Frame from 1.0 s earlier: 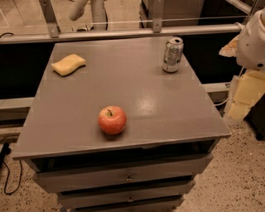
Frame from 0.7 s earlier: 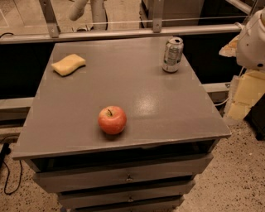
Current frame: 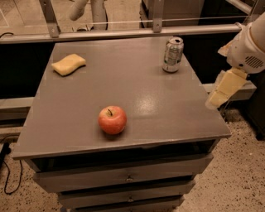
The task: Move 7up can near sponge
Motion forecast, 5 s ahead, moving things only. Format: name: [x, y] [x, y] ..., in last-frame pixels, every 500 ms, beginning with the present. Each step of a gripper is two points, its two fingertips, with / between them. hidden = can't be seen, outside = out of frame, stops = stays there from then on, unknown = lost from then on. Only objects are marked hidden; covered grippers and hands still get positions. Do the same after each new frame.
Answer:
7up can: [173, 55] [173, 55] [173, 55] [173, 55] [173, 55] [170, 54] [169, 51] [163, 50] [149, 47] [129, 45] [109, 46]
robot gripper: [209, 106]/[219, 51] [189, 86]/[201, 46] [171, 73]/[183, 41] [163, 65]/[174, 40] [158, 58]/[166, 42] [156, 53]/[164, 45] [156, 49]/[163, 41] [150, 48]/[157, 40] [136, 45]/[142, 37] [116, 43]/[121, 36] [95, 46]/[101, 37]

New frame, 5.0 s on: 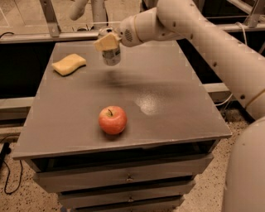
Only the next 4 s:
7up can: [109, 46] [96, 47] [85, 49] [83, 52] [80, 55] [78, 57] [78, 58] stops
robot gripper: [95, 46]/[101, 37] [81, 46]/[87, 38] [70, 47]/[76, 40] [67, 50]/[74, 43] [65, 53]/[71, 45] [63, 55]/[70, 47] [64, 56]/[73, 45] [64, 57]/[75, 43] [82, 54]/[92, 41]

